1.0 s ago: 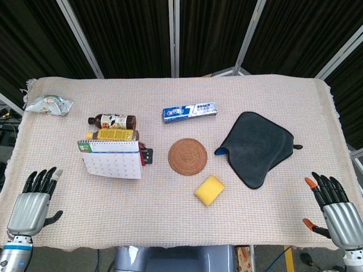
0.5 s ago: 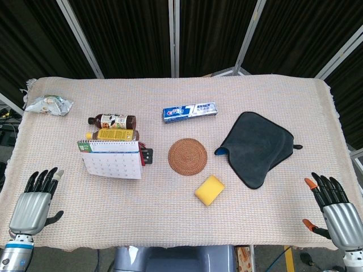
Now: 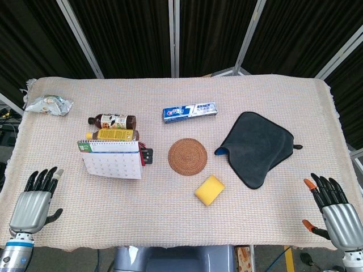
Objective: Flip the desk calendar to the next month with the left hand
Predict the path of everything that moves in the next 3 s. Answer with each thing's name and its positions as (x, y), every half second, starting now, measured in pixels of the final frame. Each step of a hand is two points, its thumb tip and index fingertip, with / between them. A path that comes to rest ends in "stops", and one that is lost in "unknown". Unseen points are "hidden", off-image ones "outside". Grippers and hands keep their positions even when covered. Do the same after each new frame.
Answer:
white spiral desk calendar: (112, 159) (112, 159) (112, 159) (112, 160) (111, 158) (109, 143) (112, 151)
left robot hand: (61, 210)/(62, 170) (57, 198)/(66, 170) (67, 192)/(76, 168) (82, 188)/(91, 163) (93, 178)/(103, 156) (94, 159)/(103, 137) (90, 169)/(92, 135)

